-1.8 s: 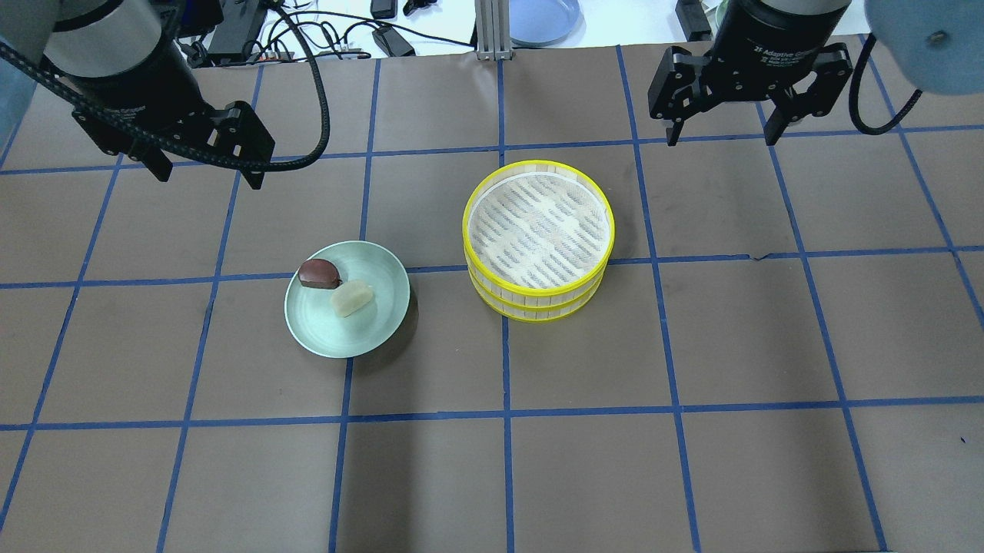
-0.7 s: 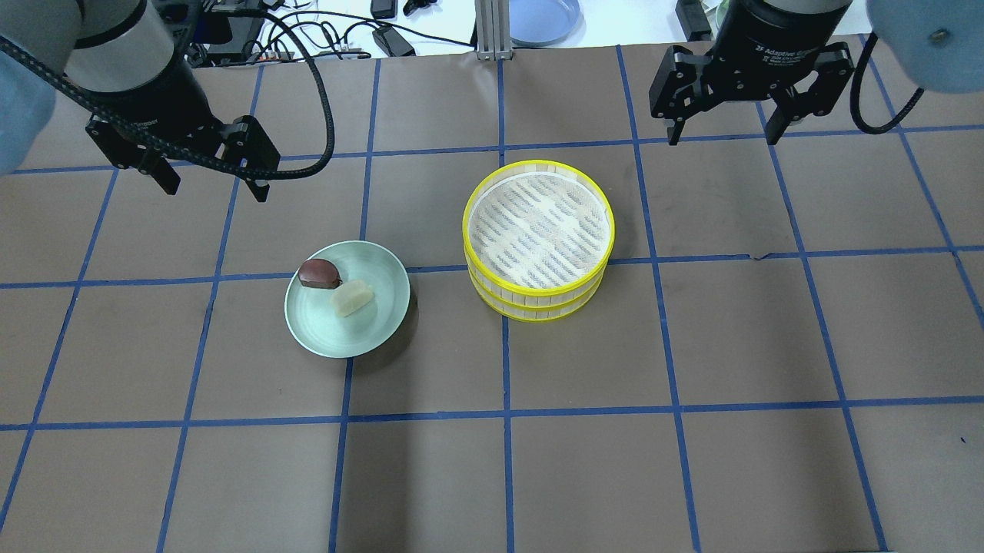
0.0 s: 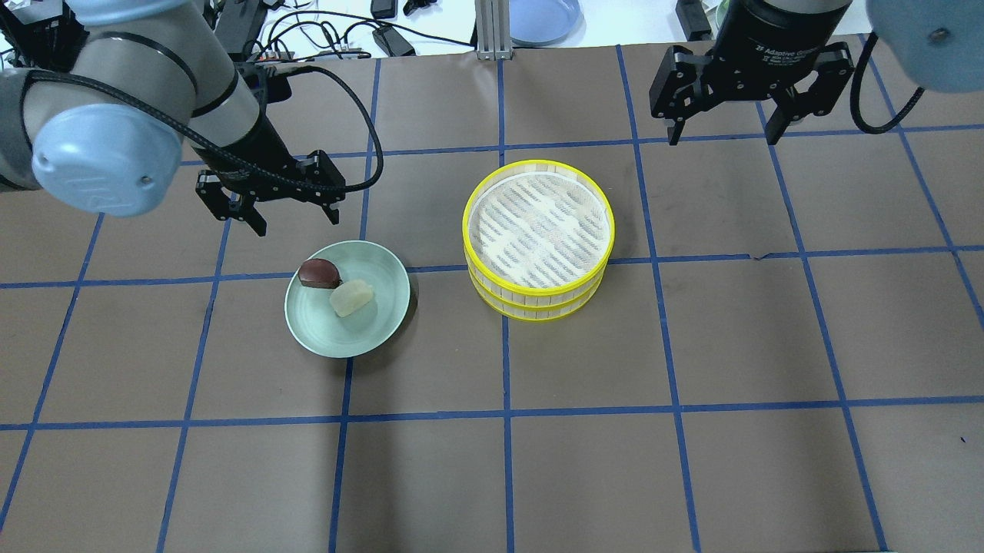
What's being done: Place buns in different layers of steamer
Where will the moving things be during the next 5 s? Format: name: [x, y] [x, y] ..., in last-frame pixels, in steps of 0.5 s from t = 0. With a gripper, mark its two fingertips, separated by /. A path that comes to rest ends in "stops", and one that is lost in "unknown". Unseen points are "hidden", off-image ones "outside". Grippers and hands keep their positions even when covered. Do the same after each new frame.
white bun: [352, 298] [352, 298] [352, 298] [352, 297] [351, 287] [353, 269] [359, 239] [365, 209] [434, 208] [497, 217] [542, 222]
yellow-rimmed steamer tier: [538, 232] [538, 232] [538, 232] [538, 232] [538, 232] [558, 228] [601, 220] [643, 211] [677, 213] [684, 216] [684, 217]
robot's left gripper: [268, 232]/[334, 220] [297, 266]/[356, 250] [316, 289]/[370, 274] [332, 298]/[372, 287] [350, 295]/[357, 293] [345, 260]/[351, 258] [346, 216]/[350, 214] [359, 204]/[362, 201] [428, 205]/[432, 202] [503, 212]/[506, 209] [532, 226]/[536, 222]
robot's right gripper: [675, 138]/[764, 139] [674, 148]/[762, 148] [646, 197]/[720, 198] [613, 213]/[673, 213] [593, 216]/[650, 216] [605, 219]/[635, 219] [626, 213]/[631, 213] [707, 204]/[714, 204] [754, 204]/[760, 204] stops

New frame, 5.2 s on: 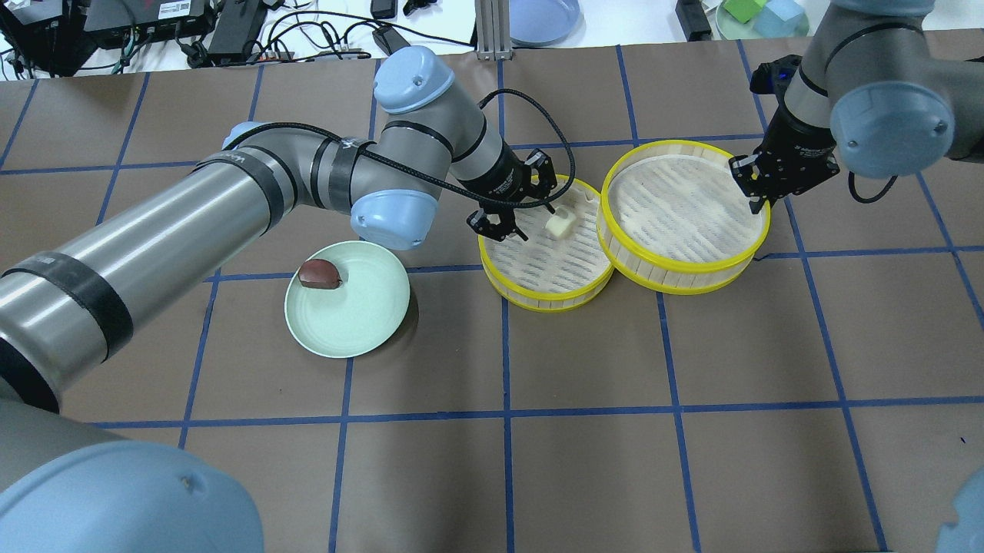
white bun: [561, 223] [575, 204] hidden hidden hidden hidden hidden hidden hidden hidden hidden
brown bun: [320, 273] [320, 273] [320, 273] [320, 273] [320, 273] [320, 273] [320, 273] [319, 274] [318, 277] [340, 254] [361, 231]
yellow-rimmed steamer tier: [684, 217] [670, 215] [612, 215] [553, 210] [549, 215] [551, 219] stops
robot's left gripper: [526, 233]/[547, 212] [496, 218]/[540, 177] [378, 197]/[436, 172] [287, 222]/[351, 216] [290, 263]/[349, 261] [293, 252]/[348, 254] [296, 252]/[349, 257] [294, 260]/[345, 267] [304, 269]/[332, 273] [308, 262]/[317, 263] [334, 235]/[342, 234]
robot's right gripper: [754, 208]/[760, 208] [746, 207]/[752, 207] [678, 209]/[684, 209] [623, 210]/[629, 210] [619, 215]/[625, 215] [622, 220]/[627, 220] [625, 224]/[631, 224] [627, 200]/[677, 199] [659, 142]/[749, 140] [648, 144]/[739, 145] [634, 129]/[722, 133]

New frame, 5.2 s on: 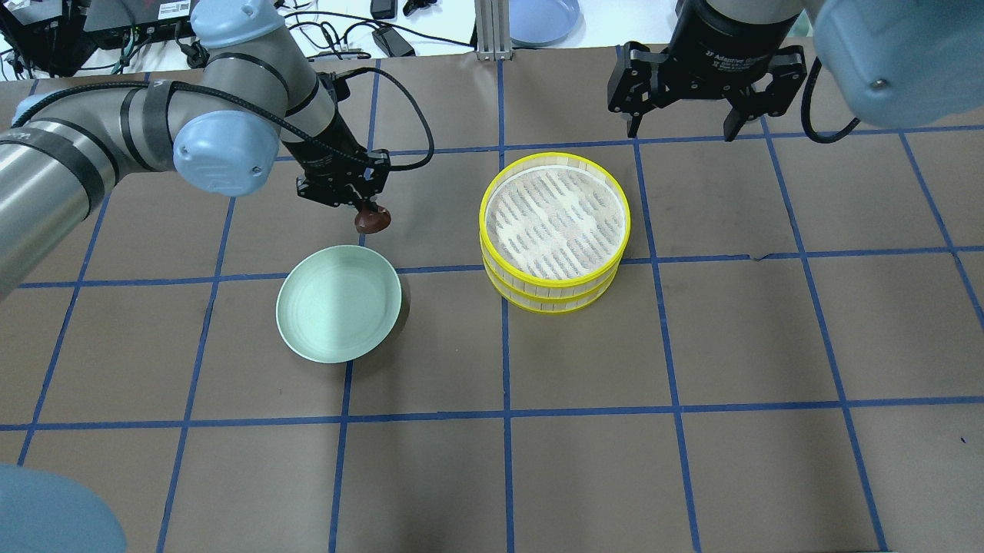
brown bun: [372, 220] [443, 214] [514, 207] [514, 226] [501, 233] [500, 225] stops
robot's left gripper: [368, 213]/[374, 210] [456, 188]/[462, 184] [516, 198]/[522, 191] [524, 212]/[544, 187] [469, 200]/[514, 156] [335, 187]/[397, 171] [218, 185]/[297, 188] [221, 191]/[304, 190] [212, 194]/[295, 192] stops

